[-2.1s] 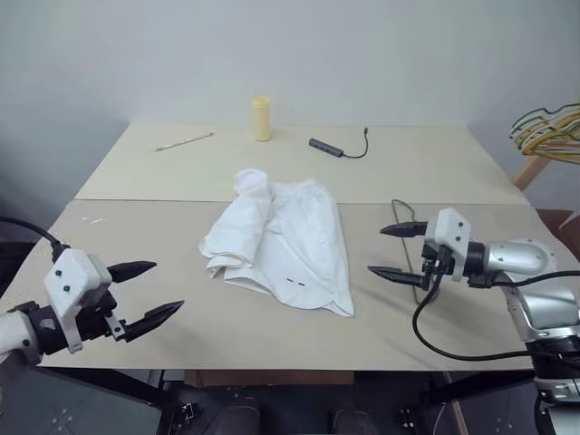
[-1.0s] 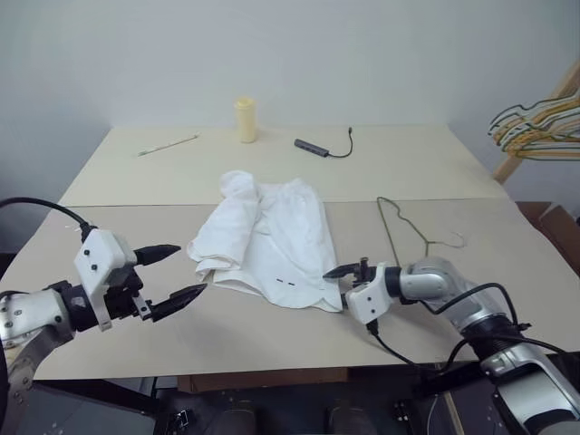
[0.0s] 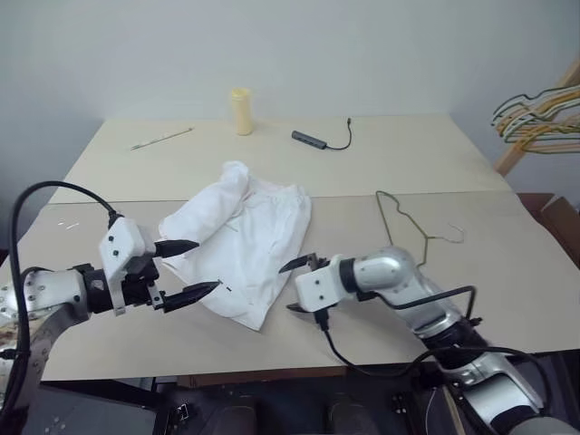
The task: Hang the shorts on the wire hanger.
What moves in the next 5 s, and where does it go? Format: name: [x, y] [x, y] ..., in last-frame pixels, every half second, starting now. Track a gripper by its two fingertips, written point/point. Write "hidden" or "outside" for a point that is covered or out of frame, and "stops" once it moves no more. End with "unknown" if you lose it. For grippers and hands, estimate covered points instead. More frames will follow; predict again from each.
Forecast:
white shorts: [243, 243] [236, 244] [228, 245] [220, 247] [207, 247] [198, 249] [207, 258] [241, 270] [257, 281] [262, 284] [259, 279]
olive green wire hanger: [411, 240] [407, 239] [402, 237] [397, 235] [401, 235] [398, 235] [401, 236] [399, 236] [391, 235] [385, 234] [382, 233]
left gripper: [199, 245]/[221, 283] [217, 266]/[231, 293] [223, 289]/[233, 306] [230, 313]/[234, 318] [191, 303]/[195, 308] [184, 314]/[186, 320] [181, 331]/[182, 334] [212, 323]/[214, 339] [254, 321]/[258, 353] [270, 332]/[275, 365] [260, 341]/[263, 345]
right gripper: [278, 272]/[286, 306] [296, 265]/[305, 305] [303, 259]/[310, 300] [309, 253]/[314, 295] [281, 215]/[285, 246] [268, 208]/[273, 215] [285, 227]/[288, 232] [316, 239]/[319, 243] [327, 251]/[329, 254] [332, 256]/[333, 258] [332, 256]/[333, 258]

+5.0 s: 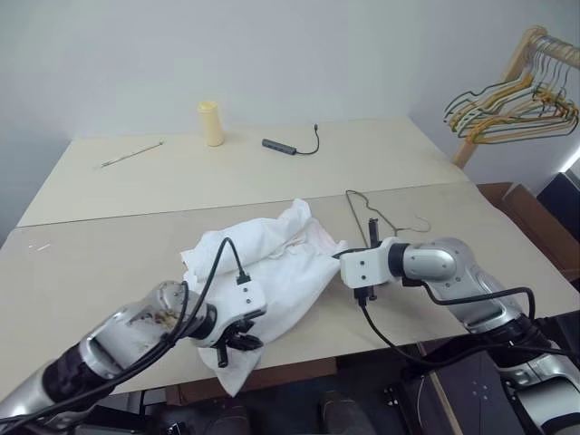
white shorts: [259, 279] [255, 254] [263, 163] [276, 50] [267, 181] [243, 234] [238, 256] [240, 275] [243, 295] [239, 297] [232, 301]
olive green wire hanger: [382, 233] [386, 234] [387, 233] [379, 228] [357, 225] [352, 228] [364, 232] [374, 235] [385, 237] [391, 231] [373, 180]
left gripper: [260, 341]/[263, 345] [216, 291]/[217, 294] [210, 109]/[212, 112] [207, 2]/[210, 5] [227, 209]/[229, 214] [190, 295]/[191, 298] [192, 284]/[196, 297] [199, 260]/[208, 283] [207, 236]/[220, 270] [242, 216]/[256, 249] [248, 186]/[265, 215]
right gripper: [332, 256]/[333, 258] [323, 247]/[326, 251] [311, 111]/[313, 115] [340, 7]/[343, 11] [328, 198]/[330, 201] [295, 249]/[296, 253] [319, 256]/[325, 263] [353, 258]/[362, 268] [386, 259]/[400, 274] [396, 263]/[405, 270] [405, 207]/[406, 211]

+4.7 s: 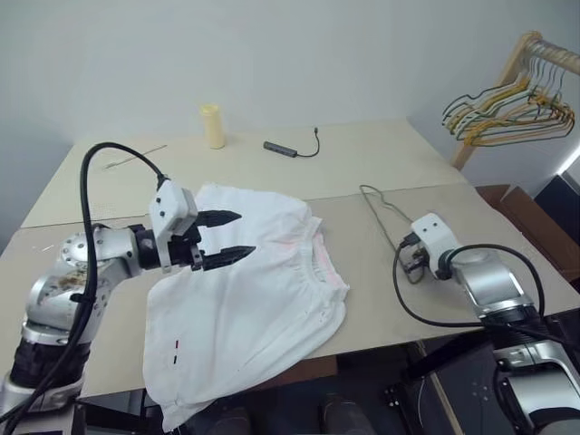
white shorts: [239, 297] [227, 304] [216, 311] [209, 314] [210, 312] [221, 303] [226, 301] [230, 299] [234, 296] [240, 295] [244, 293]
olive green wire hanger: [399, 228] [355, 148] [325, 174] [309, 184] [305, 198] [318, 222] [347, 226] [376, 229] [379, 251] [375, 255] [378, 256]
left gripper: [242, 216]/[256, 247] [253, 167]/[271, 194] [268, 209]/[277, 231] [269, 229]/[273, 241] [260, 235]/[262, 240] [257, 235]/[259, 243] [235, 211]/[243, 233] [212, 187]/[226, 223] [229, 224]/[237, 264] [227, 232]/[236, 273] [224, 233]/[233, 274]
right gripper: [404, 266]/[408, 269] [405, 167]/[405, 172] [379, 176]/[379, 181] [367, 179]/[365, 189] [361, 186]/[357, 212] [353, 219]/[351, 255] [373, 247]/[372, 267] [393, 275]/[392, 278] [388, 294]/[387, 297] stops

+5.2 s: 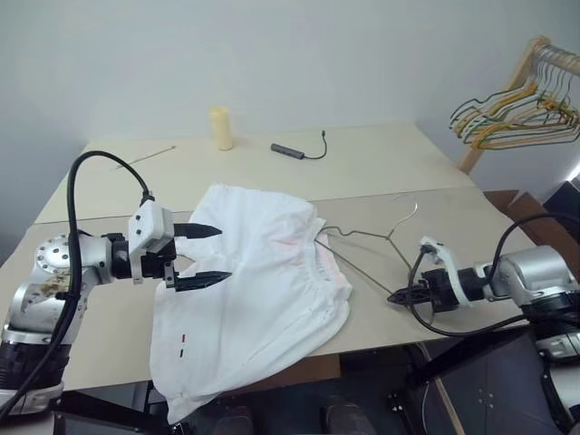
white shorts: [245, 293] [248, 291] [252, 288] [254, 287] [264, 280] [252, 288] [242, 294] [235, 299] stops
olive green wire hanger: [379, 256] [367, 244] [355, 247] [347, 243] [332, 213] [291, 206] [278, 205] [274, 206] [261, 196] stops
left gripper: [223, 232]/[232, 274] [220, 231]/[231, 272] [217, 229]/[228, 271] [216, 228]/[227, 270] [216, 216]/[222, 259] [215, 192]/[209, 235] [223, 211]/[223, 229] [223, 223]/[225, 228] [212, 227]/[213, 230] stops
right gripper: [388, 297]/[387, 300] [377, 284]/[376, 288] [362, 286]/[362, 289] [353, 278]/[353, 282] [345, 247]/[345, 250] [325, 240]/[324, 243] [319, 239]/[318, 243] [320, 233]/[316, 245] [378, 227]/[358, 248] [341, 249]/[325, 267] [316, 254]/[314, 260]

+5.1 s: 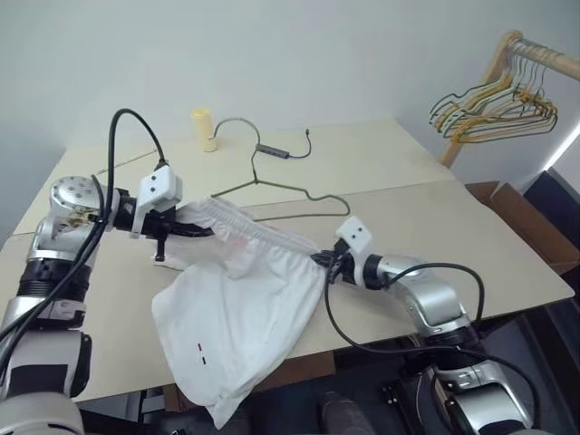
white shorts: [234, 299] [256, 298] [267, 290] [281, 279] [281, 277] [285, 277] [285, 279] [297, 283] [363, 274] [441, 248] [492, 247]
olive green wire hanger: [256, 195] [248, 227] [255, 230] [273, 219] [273, 214] [282, 213] [285, 217] [317, 215] [425, 210] [525, 181] [571, 161]
left gripper: [213, 230]/[214, 234] [198, 248]/[200, 251] [208, 251]/[209, 254] [226, 246]/[227, 249] [224, 238]/[226, 242] [231, 235]/[233, 238] [232, 237]/[234, 240] [240, 188]/[243, 216] [238, 122]/[252, 157] [261, 123]/[273, 162] [261, 130]/[272, 170]
right gripper: [311, 255]/[312, 258] [337, 240]/[337, 243] [333, 234]/[332, 237] [330, 242]/[332, 246] [338, 234]/[333, 263] [331, 214]/[326, 243] [321, 240]/[319, 245] [347, 253]/[346, 257] [421, 261]/[421, 264] [497, 229]/[496, 232] [545, 214]/[544, 218]

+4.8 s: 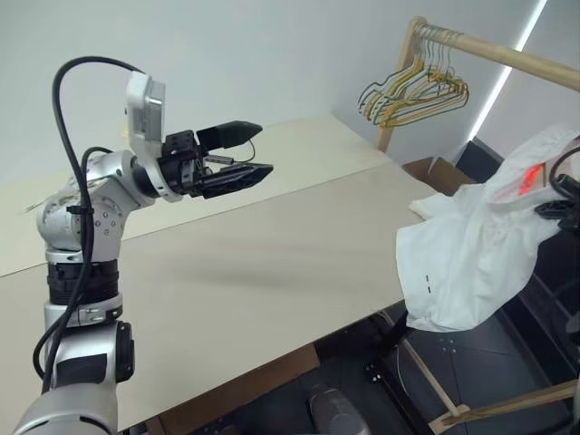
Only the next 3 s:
white shorts: [485, 240] [503, 258] [513, 268] [508, 269] [500, 269] hidden hidden
left gripper: [263, 128]/[274, 167] [258, 134]/[269, 174] [255, 135]/[267, 175] [246, 136]/[262, 174] [223, 170]/[245, 207] [202, 210]/[225, 248] [195, 227]/[217, 264]
right gripper: [536, 208]/[535, 211] [559, 225]/[558, 228] outside outside outside [352, 206]/[340, 238] [352, 207]/[340, 239]

